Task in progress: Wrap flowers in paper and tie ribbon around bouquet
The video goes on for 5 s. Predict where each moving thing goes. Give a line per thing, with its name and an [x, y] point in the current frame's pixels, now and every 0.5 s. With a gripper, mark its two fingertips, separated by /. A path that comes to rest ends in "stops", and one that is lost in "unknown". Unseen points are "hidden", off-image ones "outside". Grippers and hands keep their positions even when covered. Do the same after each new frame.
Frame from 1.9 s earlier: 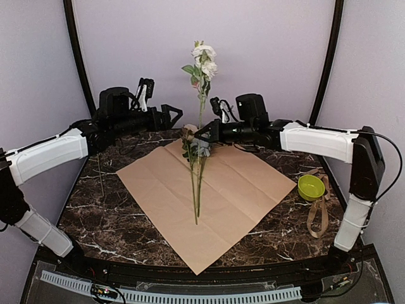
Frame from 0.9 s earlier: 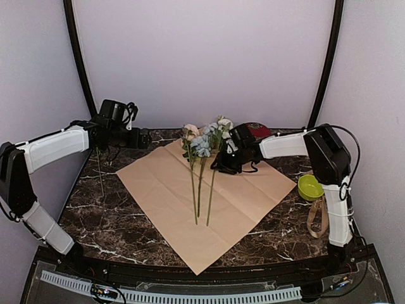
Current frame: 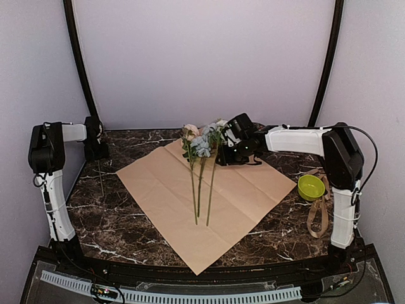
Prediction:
pink rose stem: [99, 152] [101, 151] [104, 113] [168, 97] [174, 100] [173, 99] [173, 99] [175, 99] [179, 108] [192, 136] [196, 150]
robot's left gripper: [94, 161]/[106, 158] [102, 159]/[103, 159] [107, 125]/[108, 125] [165, 131]/[165, 132] [171, 134]/[171, 135] [171, 134]/[171, 134] [172, 133]/[172, 133] [175, 135]/[175, 135] [179, 140]/[182, 144] [175, 142]/[187, 148] [170, 147]/[184, 151]
robot's right gripper: [216, 162]/[227, 162] [217, 163]/[228, 162] [213, 153]/[223, 153] [187, 122]/[192, 123] [169, 130]/[173, 131] [170, 129]/[170, 129] [170, 127]/[170, 127] [169, 127]/[171, 128] [173, 126]/[173, 126] [198, 145]/[199, 145] [199, 157]/[202, 157]

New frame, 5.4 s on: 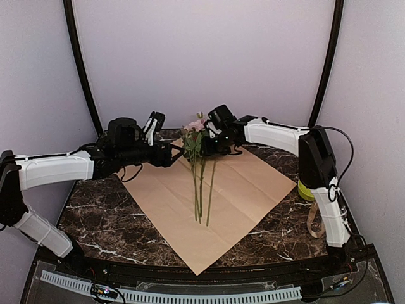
tan and green wrapping paper: [204, 197] [204, 197] [204, 197] [204, 197] [204, 196] [204, 194] [204, 192] [204, 191] [204, 191] [204, 187] [204, 185]
robot's left gripper: [170, 147]/[184, 152] [190, 173]/[195, 191] [195, 244]/[184, 266] [201, 247]/[191, 264] [195, 246]/[192, 252] [193, 239]/[193, 239] [193, 233]/[193, 234] [193, 234]/[192, 235] [191, 228]/[186, 248] [184, 225]/[181, 243] [179, 213]/[181, 232]
robot's right gripper: [201, 154]/[210, 154] [207, 181]/[216, 178] [208, 219]/[215, 214] [208, 223]/[215, 219] [207, 224]/[214, 219] [215, 224]/[221, 219] [229, 230]/[233, 214] [224, 234]/[224, 224] [223, 231]/[223, 231] [223, 221]/[223, 221] [223, 219]/[223, 219]

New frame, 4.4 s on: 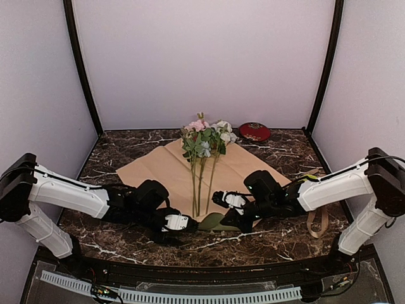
robot's left gripper: [186, 226]/[183, 244] [179, 214]/[180, 233] [177, 210]/[184, 222] [175, 215]/[179, 220] [174, 220]/[176, 222] stops
robot's right gripper: [222, 222]/[222, 222] [222, 220]/[222, 220] [221, 216]/[221, 216] [221, 212]/[221, 212] [222, 211]/[222, 211] [223, 212]/[225, 210] [225, 206]/[230, 202] [197, 218]/[198, 217] [217, 221]/[217, 221] [234, 224]/[234, 224] [256, 220]/[256, 220]

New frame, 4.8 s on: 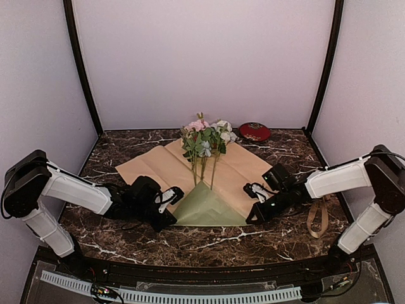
robot's left gripper: [175, 221]/[175, 221] [174, 220]/[174, 221] [170, 219]/[172, 221] [158, 221]/[159, 222] [175, 208]/[177, 210] [202, 220]/[203, 220] [188, 227]/[189, 227] [165, 226]/[165, 226] [144, 228]/[147, 228] [141, 224]/[155, 218] [149, 224]/[166, 214]
robot's right gripper: [248, 221]/[248, 221] [234, 205]/[234, 205] [224, 222]/[224, 222] stops

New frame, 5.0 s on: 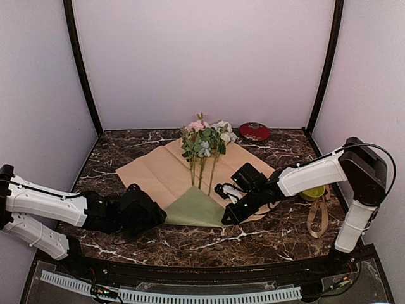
tan and green wrapping paper: [204, 184] [204, 184] [204, 184] [204, 184] [204, 184] [207, 183] [210, 182] [218, 179] [218, 181] [209, 183] [205, 183]
robot's left gripper: [149, 223]/[165, 214] [155, 224]/[172, 213] [156, 225]/[166, 217] [159, 224]/[159, 223] [159, 223]/[159, 223] [156, 223]/[156, 222] [170, 206]/[170, 206] [187, 201]/[188, 201] [183, 206]/[184, 206] [156, 218]/[158, 217] [149, 232]/[161, 224]
robot's right gripper: [224, 222]/[224, 222] [224, 222]/[224, 222] [225, 223]/[225, 223] [225, 223]/[225, 223] [207, 219]/[208, 219] [193, 220]/[193, 220] [194, 219]/[194, 219] [196, 216]/[196, 216] [198, 211]/[199, 211] [200, 219]/[201, 219] [200, 219]/[201, 219]

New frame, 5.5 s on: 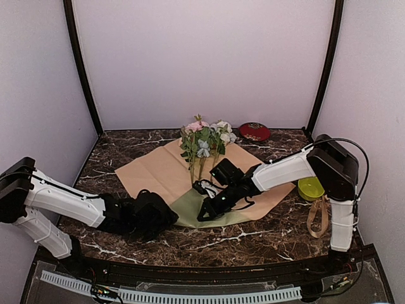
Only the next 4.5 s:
tan and green wrapping paper: [204, 184] [204, 184] [204, 184] [204, 184] [208, 183] [213, 182] [215, 181] [209, 181] [206, 181] [206, 181]
robot's left gripper: [163, 228]/[177, 216] [174, 226]/[182, 213] [161, 225]/[165, 220] [160, 221]/[160, 221] [158, 219]/[158, 219] [177, 201]/[177, 201] [186, 196]/[187, 196] [174, 203]/[177, 202] [173, 212]/[187, 206] [169, 219]/[179, 214]
robot's right gripper: [199, 220]/[200, 220] [202, 221]/[202, 221] [201, 222]/[202, 221] [201, 222]/[202, 222] [189, 223]/[190, 223] [192, 221]/[192, 221] [194, 218]/[195, 218] stops

